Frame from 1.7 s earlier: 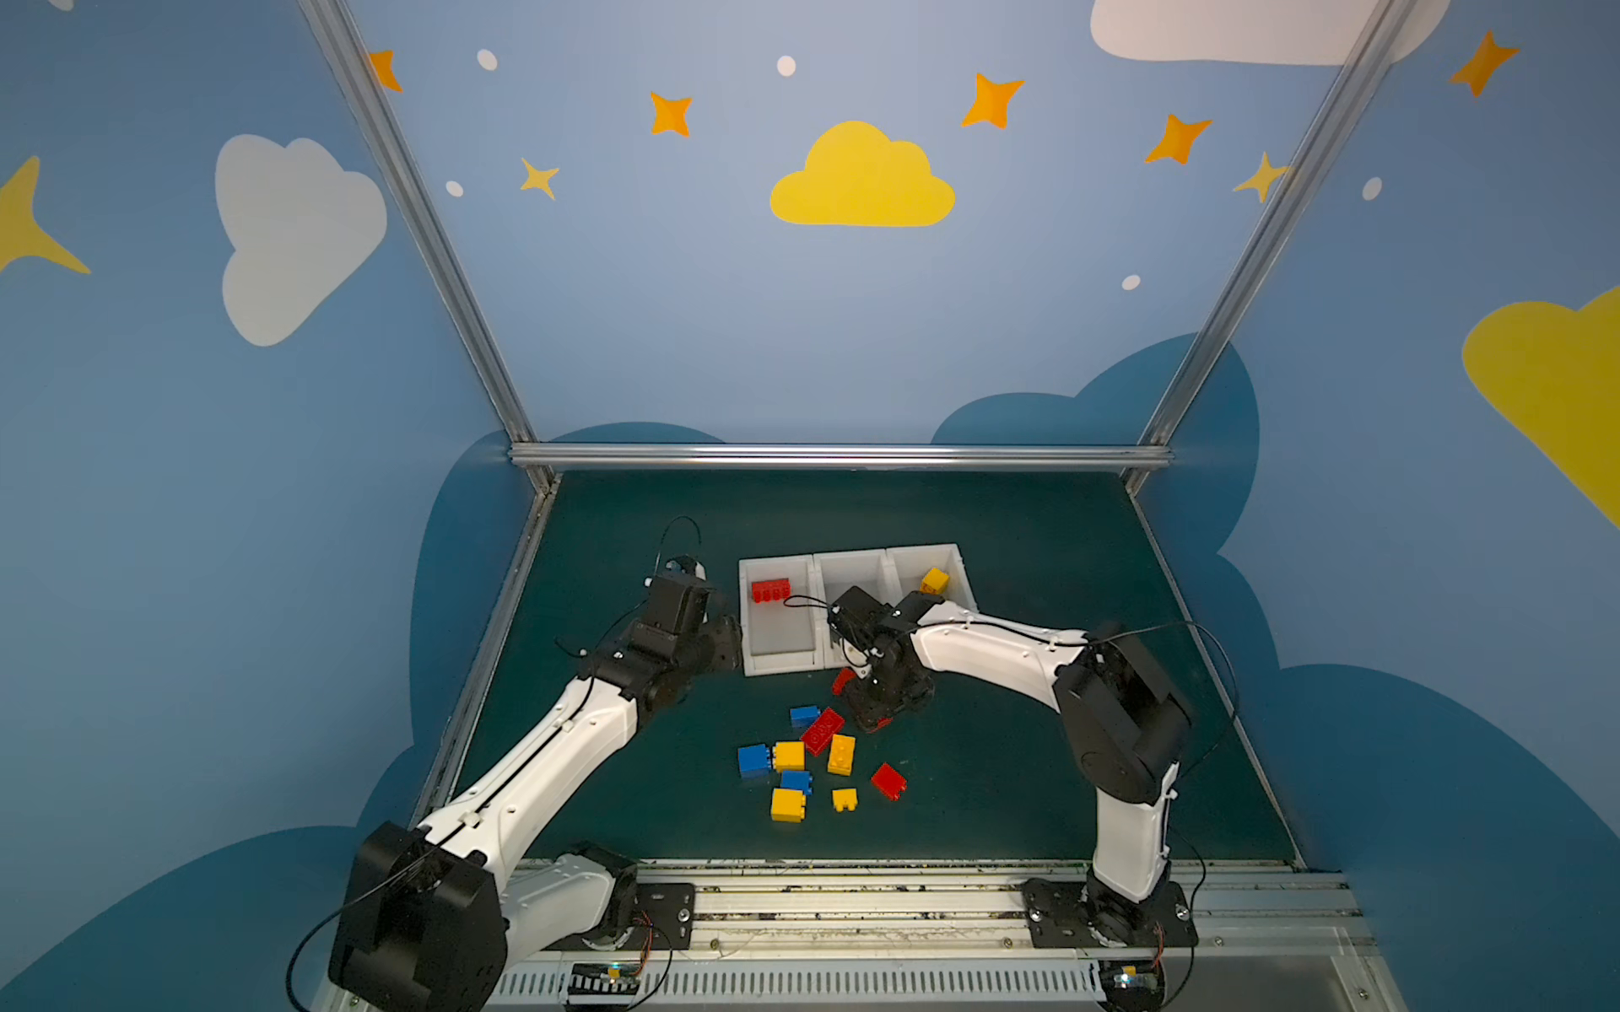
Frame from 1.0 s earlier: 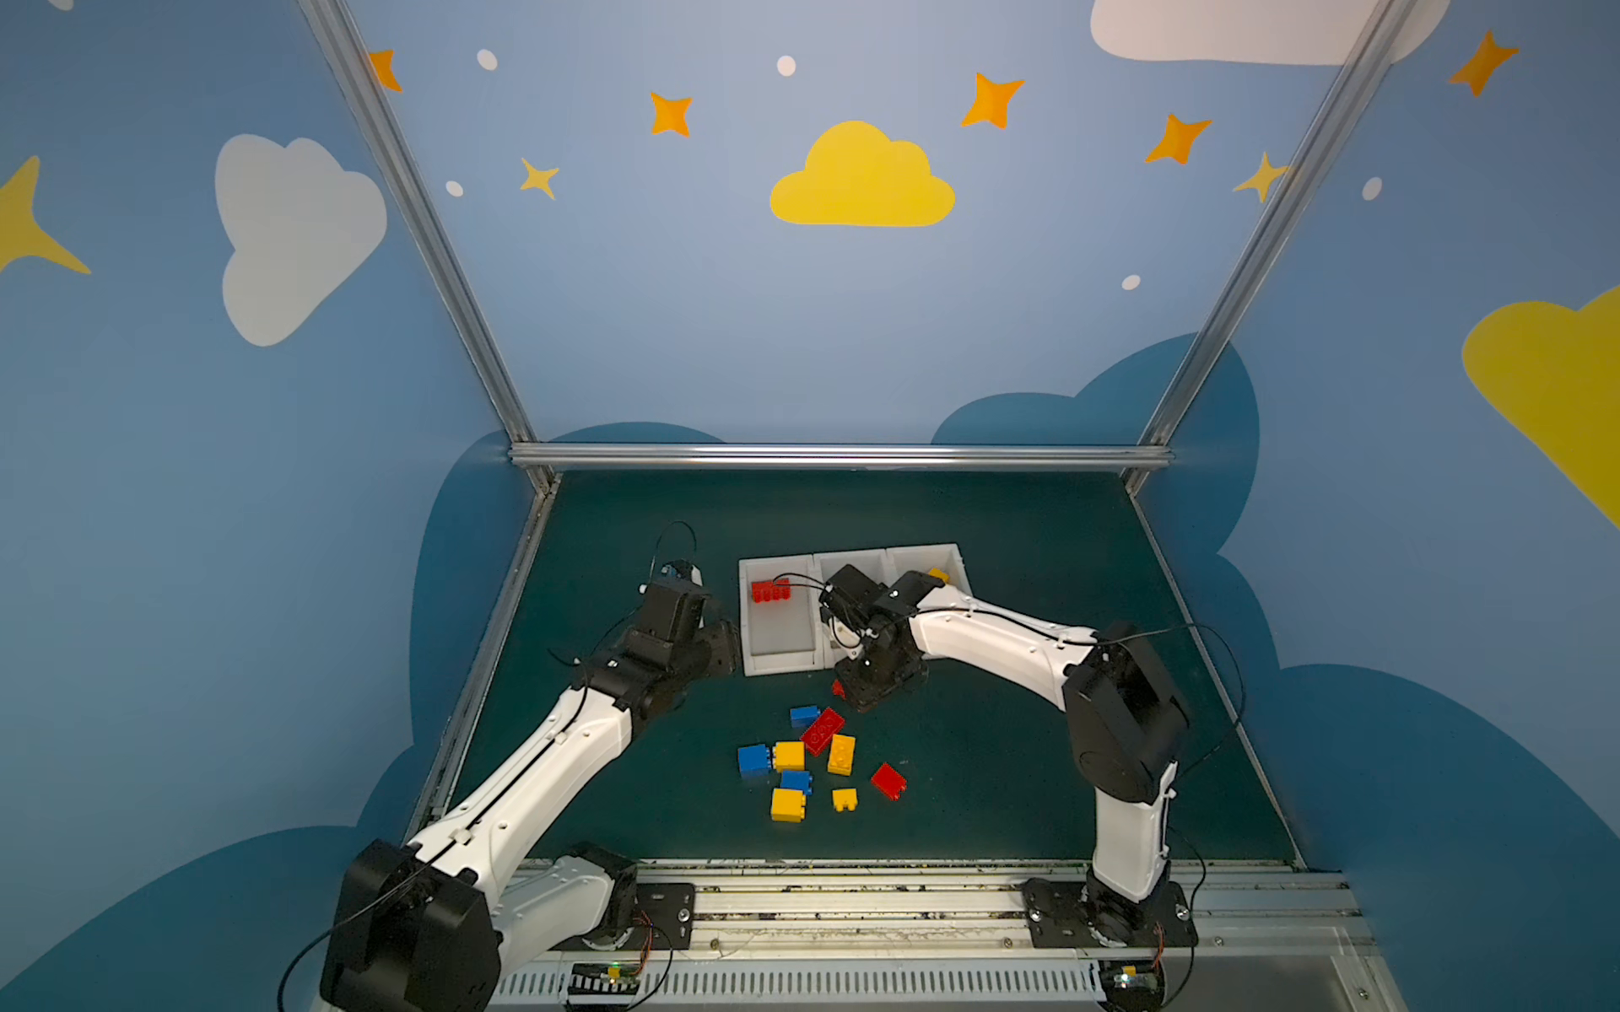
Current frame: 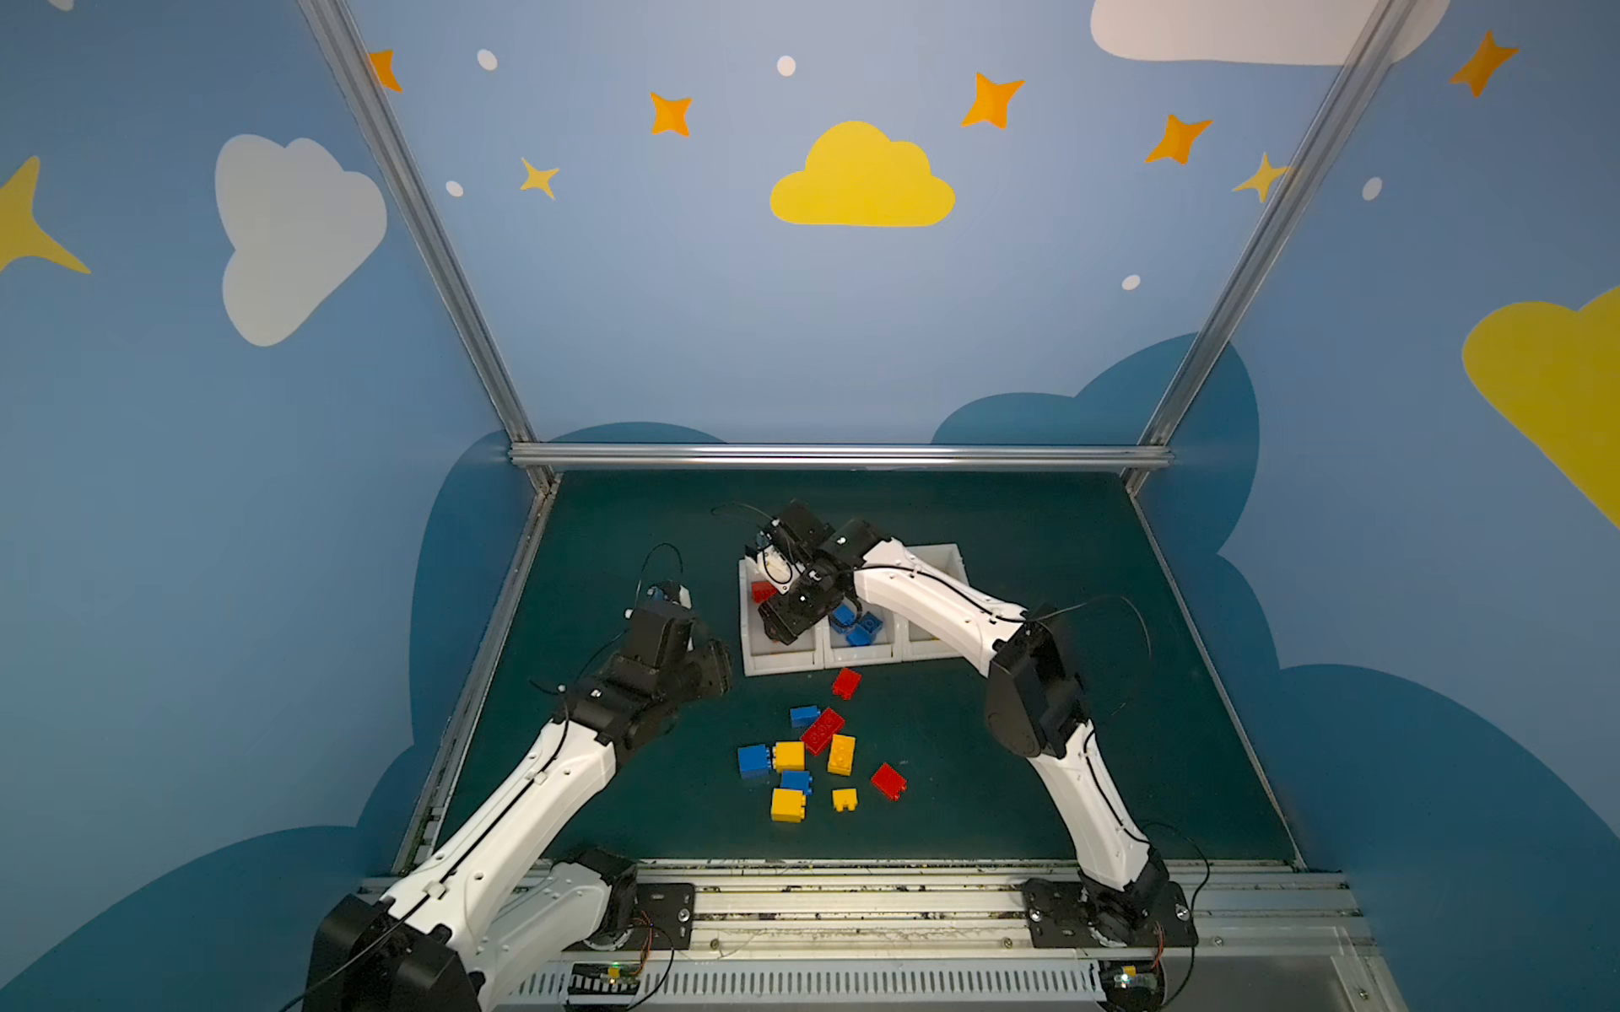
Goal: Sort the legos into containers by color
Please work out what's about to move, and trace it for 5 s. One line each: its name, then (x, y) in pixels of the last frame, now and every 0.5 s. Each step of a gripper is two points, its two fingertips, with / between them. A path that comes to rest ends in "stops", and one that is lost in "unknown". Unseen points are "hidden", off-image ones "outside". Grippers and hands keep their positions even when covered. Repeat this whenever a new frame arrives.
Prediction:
left gripper: (719, 648)/(724, 688) (753, 666)/(755, 705) (788, 684)/(786, 723) (812, 694)/(807, 730) (821, 700)/(811, 733) (821, 705)/(807, 732) (815, 706)/(800, 730) (812, 707)/(797, 729) (810, 708)/(797, 729) (810, 702)/(800, 723) (828, 654)/(819, 677)
right gripper: (764, 617)/(787, 643) (817, 609)/(836, 638) (870, 601)/(884, 633) (890, 608)/(902, 641) (892, 609)/(903, 642) (894, 610)/(904, 643) (894, 610)/(904, 643) (894, 610)/(904, 643) (894, 610)/(904, 643) (895, 610)/(905, 643) (908, 610)/(918, 644)

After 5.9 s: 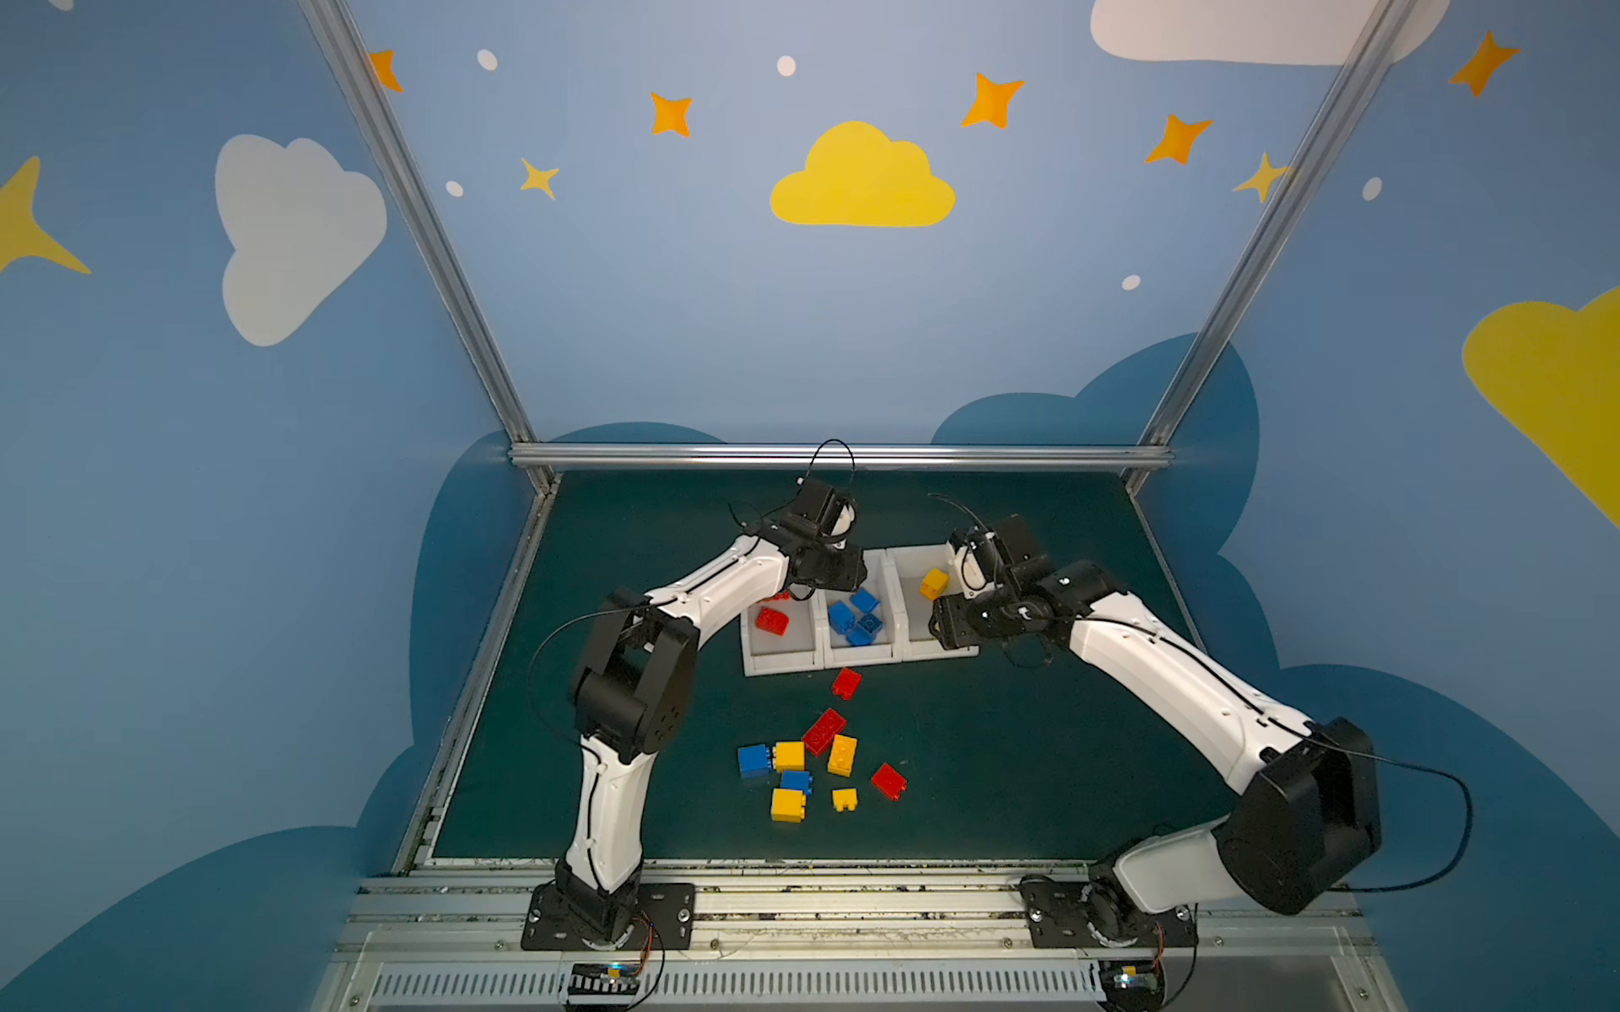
long red lego brick: (823, 729) (823, 729) (823, 729) (823, 729) hidden hidden hidden hidden hidden (787, 638) (787, 638)
left gripper: (863, 564)/(856, 592) (818, 579)/(813, 610) (753, 600)/(752, 636) (706, 632)/(711, 668) (704, 632)/(709, 668) (703, 634)/(708, 669) (698, 641)/(703, 676) (694, 654)/(699, 689) (694, 658)/(699, 693) (696, 658)/(701, 694) (721, 668)/(723, 707)
right gripper: (931, 610)/(942, 645) (902, 638)/(916, 670) (855, 685)/(876, 712) (809, 724)/(835, 749) (805, 727)/(832, 750) (807, 728)/(827, 745) (799, 708)/(819, 726) (773, 641)/(794, 659) (768, 618)/(790, 638) (767, 615)/(791, 638) (790, 609)/(810, 636)

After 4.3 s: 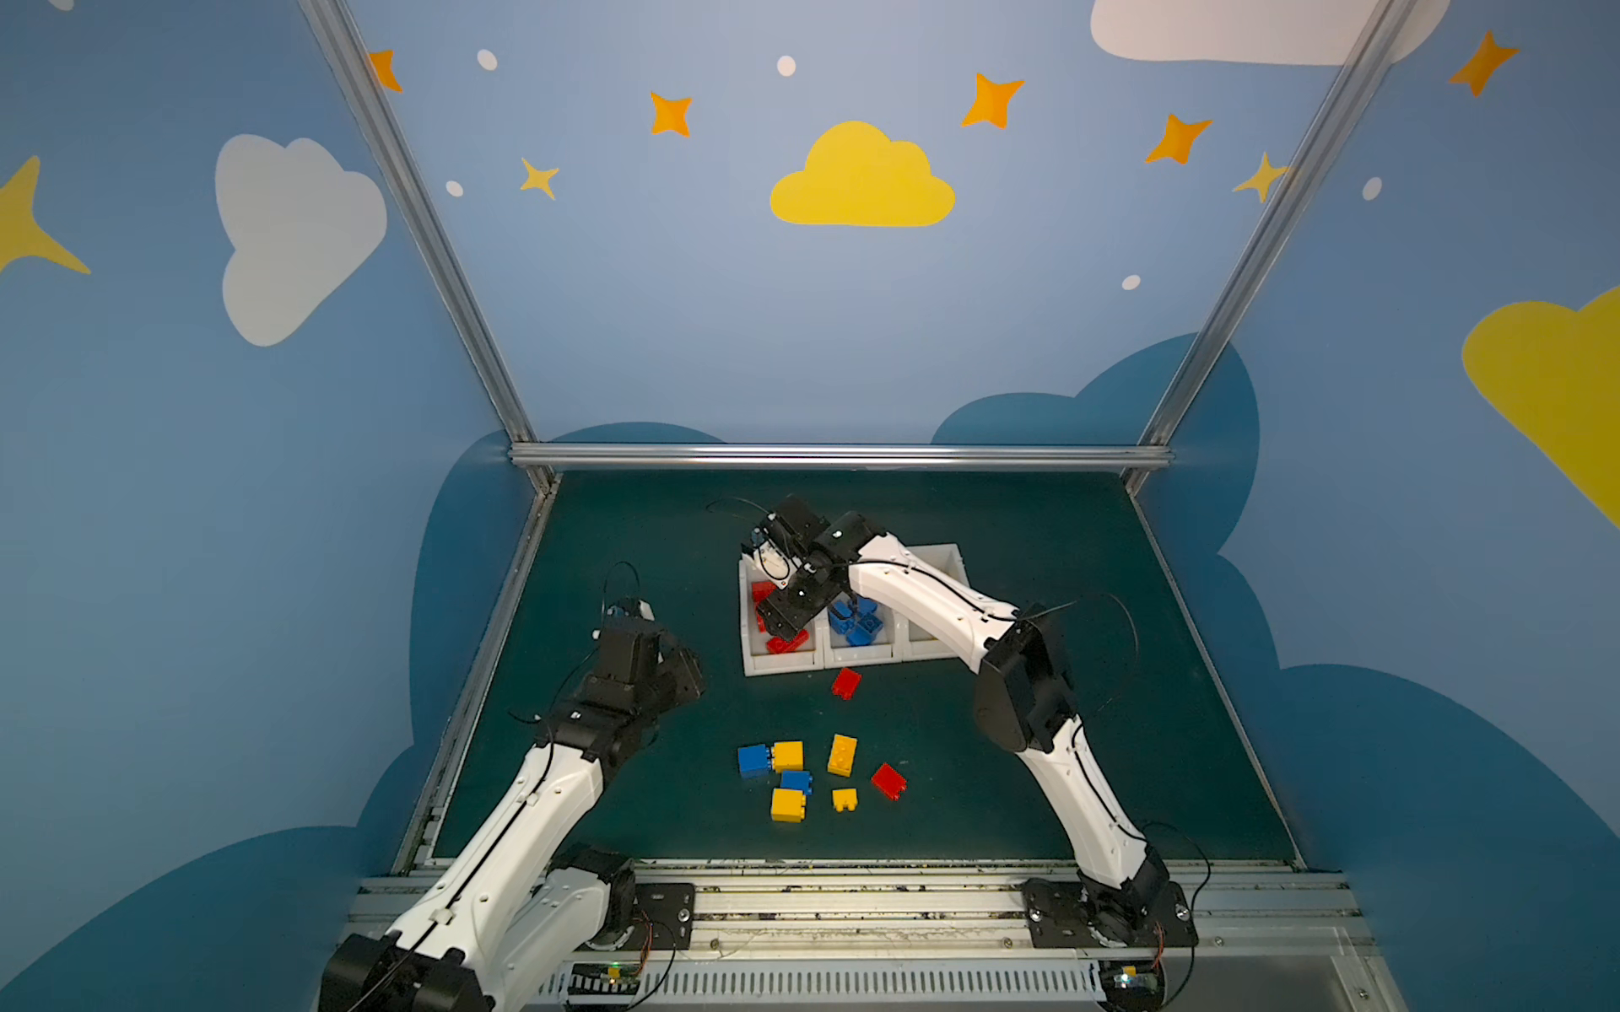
left gripper: (694, 658)/(699, 693) (701, 658)/(706, 696) (759, 689)/(758, 729) (804, 720)/(797, 758) (801, 741)/(789, 770) (805, 743)/(792, 769) (810, 742)/(797, 765) (817, 738)/(804, 758) (842, 683)/(831, 704) (909, 611)/(897, 631) (954, 580)/(941, 600)
right gripper: (764, 615)/(790, 638) (772, 615)/(795, 640) (826, 597)/(842, 629) (846, 603)/(861, 636) (848, 605)/(863, 638) (850, 606)/(865, 640) (851, 608)/(866, 643) (856, 608)/(871, 644) (895, 589)/(907, 624) (989, 588)/(993, 626) (1012, 602)/(1017, 643)

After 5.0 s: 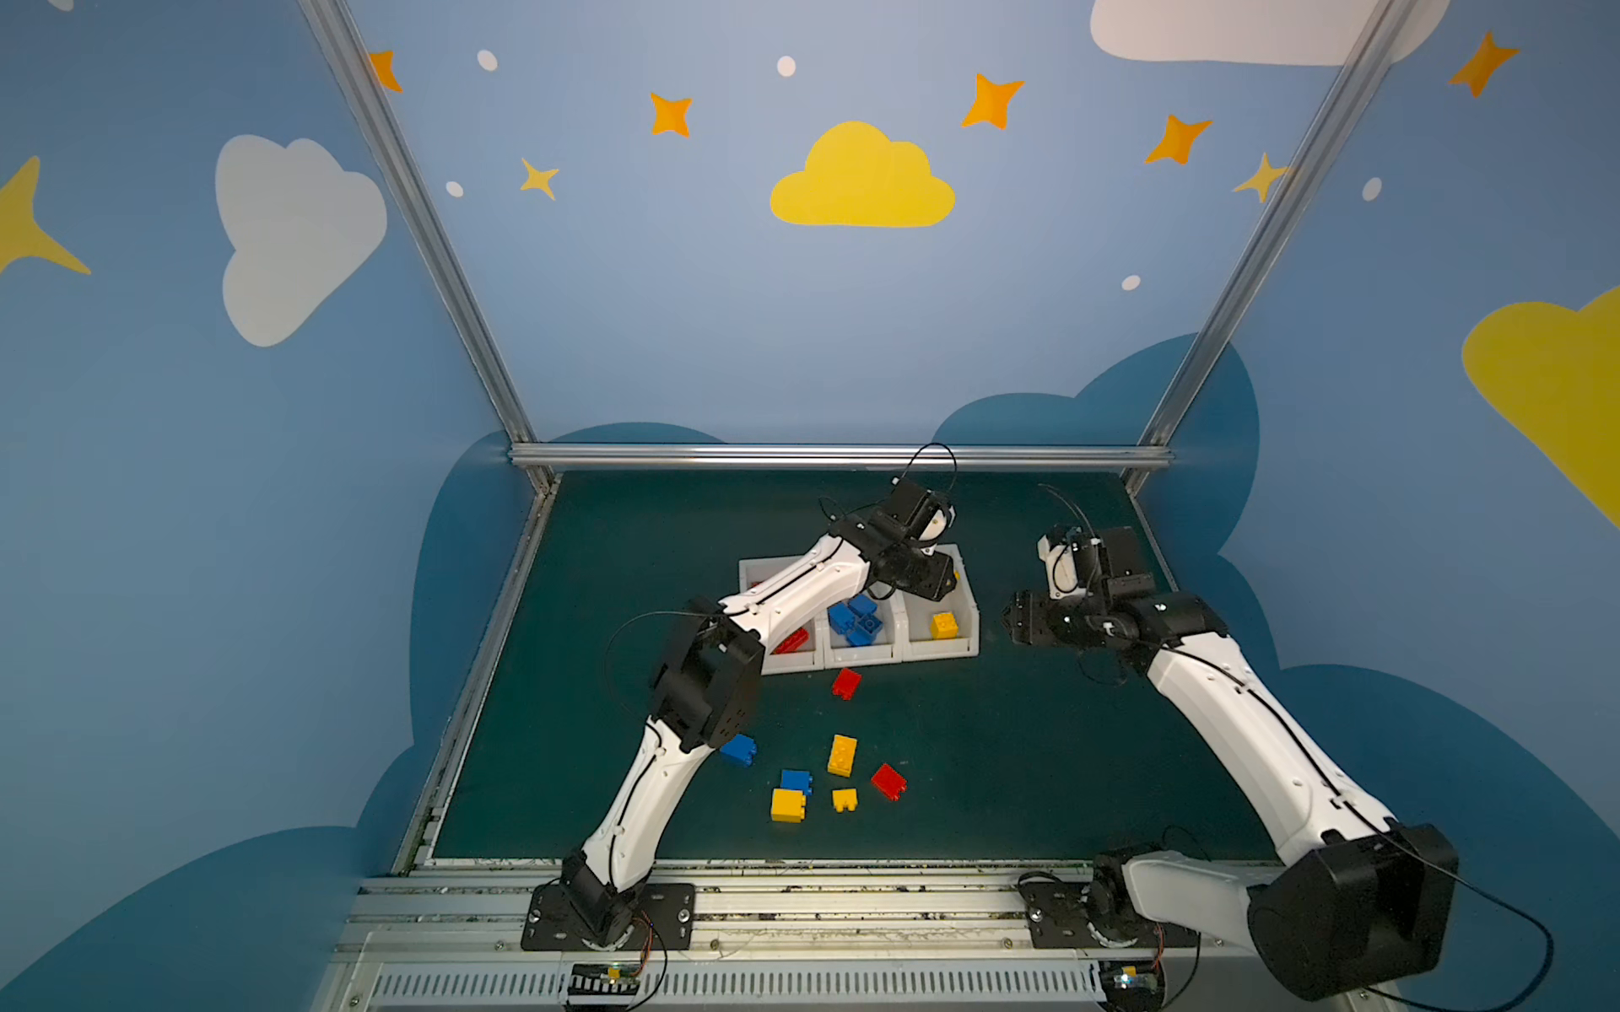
long yellow lego brick: (840, 754) (840, 754) (840, 754) (840, 754) hidden hidden hidden hidden hidden (909, 587) (909, 587)
left gripper: (954, 579)/(942, 600) (952, 582)/(937, 610) (894, 568)/(883, 600) (805, 576)/(799, 611) (755, 598)/(756, 635) (730, 617)/(735, 655) (722, 626)/(727, 664) (719, 629)/(724, 667) (719, 637)/(724, 675) stops
right gripper: (1012, 602)/(1018, 643) (1010, 602)/(1015, 643) (978, 616)/(987, 655) (910, 676)/(926, 709) (861, 720)/(886, 748) (833, 749)/(860, 773) (827, 755)/(849, 772) (836, 730)/(856, 745) (887, 622)/(904, 639) (905, 566)/(920, 589) (907, 554)/(919, 583)

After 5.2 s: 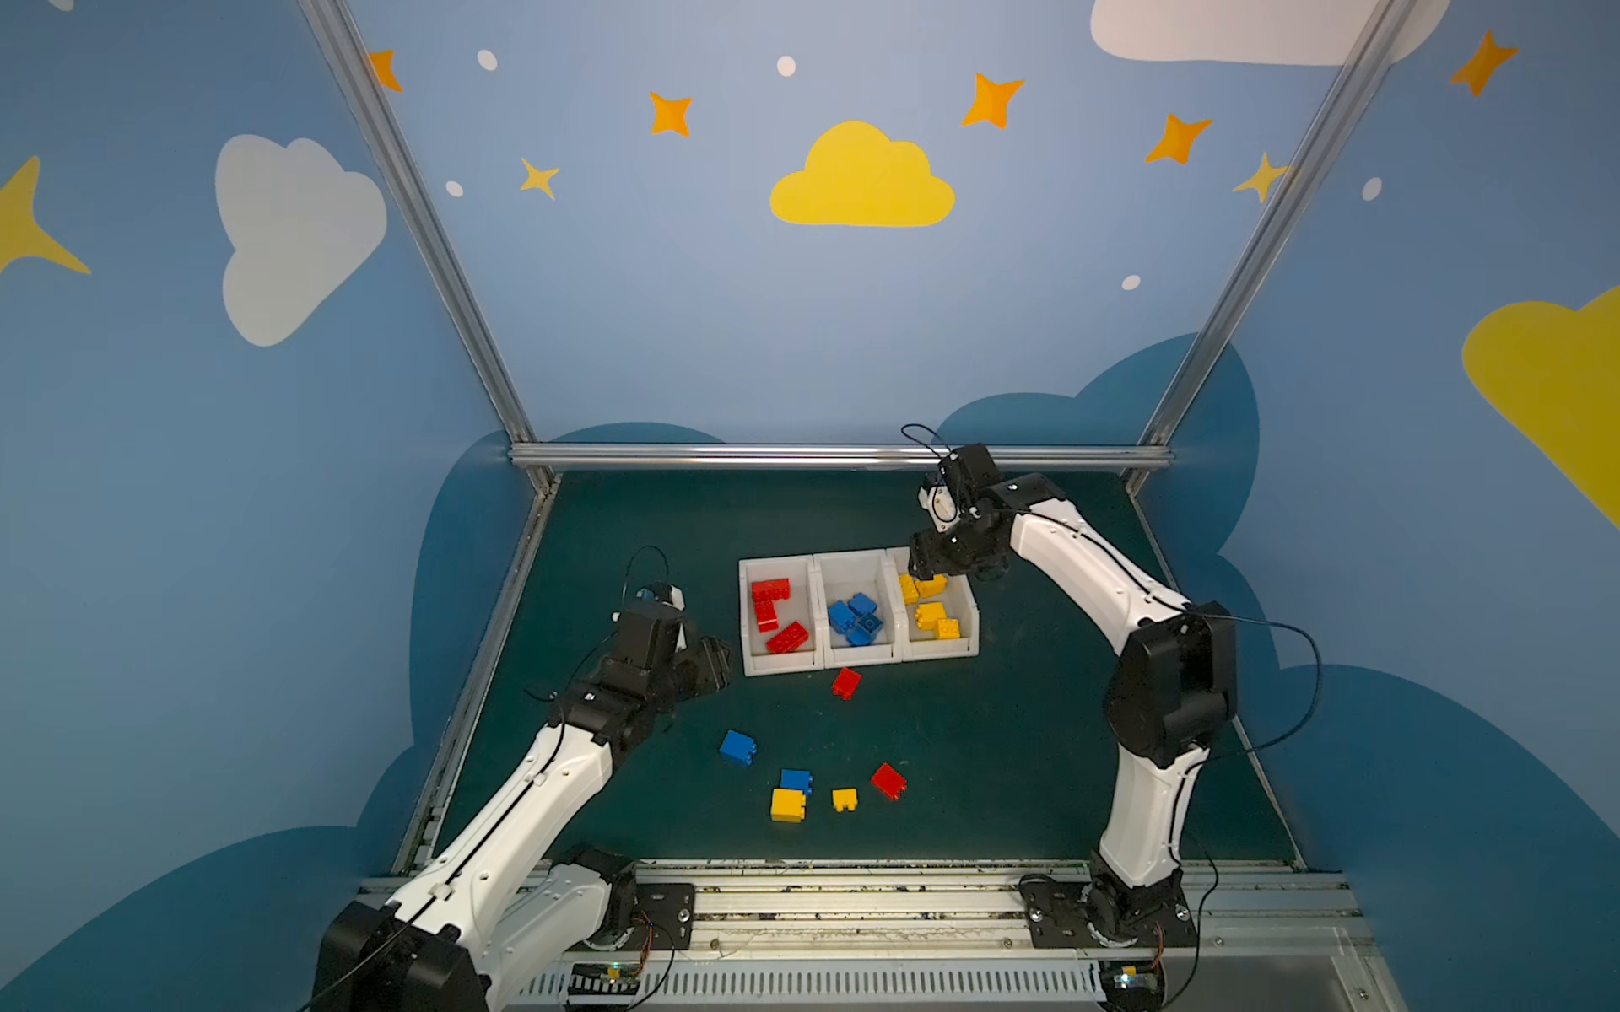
square blue lego brick: (739, 746) (739, 746) hidden hidden hidden hidden hidden hidden (856, 597) hidden (850, 589)
left gripper: (721, 648)/(724, 686) (721, 691)/(724, 734) (752, 729)/(747, 769) (754, 732)/(744, 771) (755, 737)/(746, 768) (765, 735)/(758, 758) (809, 674)/(802, 698) (858, 597)/(850, 623) (874, 565)/(864, 594) (846, 581)/(839, 617) (776, 631)/(773, 669)
right gripper: (911, 549)/(921, 579) (891, 610)/(904, 645) (916, 640)/(931, 678) (918, 648)/(933, 686) (916, 648)/(929, 688) (918, 648)/(930, 686) (928, 652)/(939, 692) (945, 664)/(955, 705) (957, 679)/(967, 722) (955, 691)/(966, 734) (930, 713)/(947, 754)

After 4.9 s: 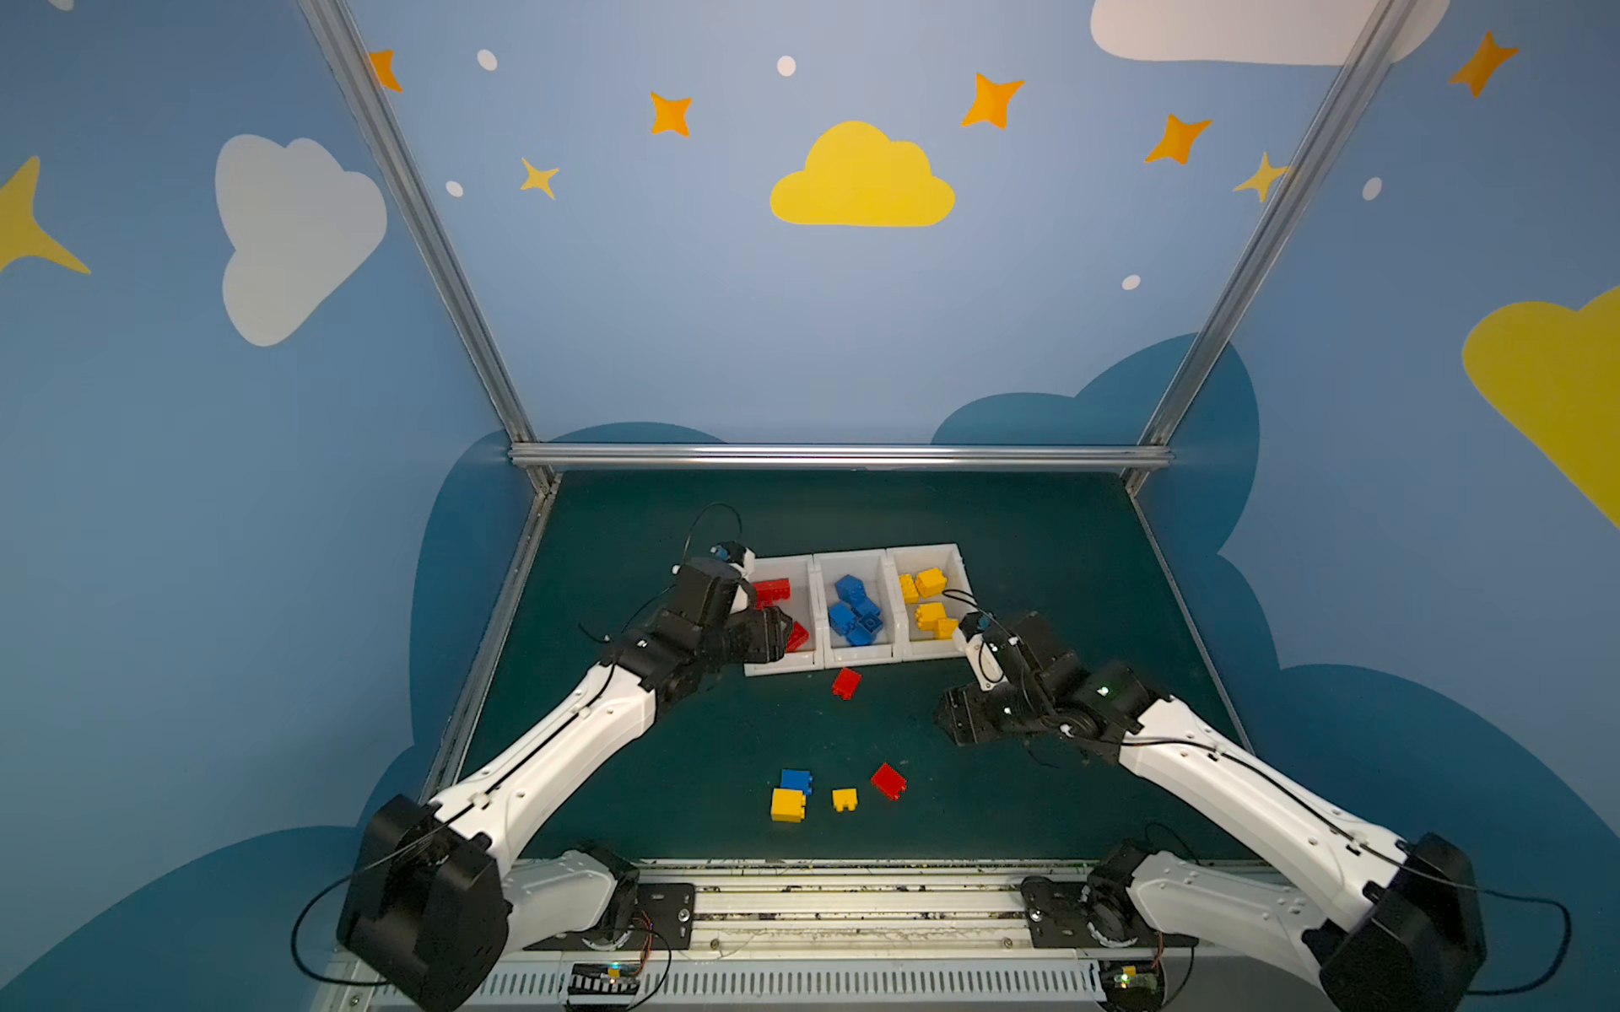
square red lego brick: (888, 782) (888, 782) hidden hidden hidden hidden hidden (790, 612) stops
left gripper: (787, 620)/(782, 658) (732, 676)/(734, 716) (719, 688)/(724, 729) (714, 693)/(719, 734) (709, 698)/(714, 739) (703, 707)/(708, 749) (699, 714)/(704, 757) (699, 717)/(704, 760) (730, 734)/(729, 777) (781, 763)/(772, 805) (809, 787)/(797, 826)
right gripper: (939, 701)/(954, 744) (896, 762)/(919, 797) (863, 779)/(888, 807) (866, 782)/(886, 802) (838, 746)/(858, 767) (801, 666)/(820, 685) (772, 600)/(790, 619) (772, 590)/(794, 616) (813, 612)/(836, 644) (874, 651)/(893, 688) (909, 667)/(923, 707)

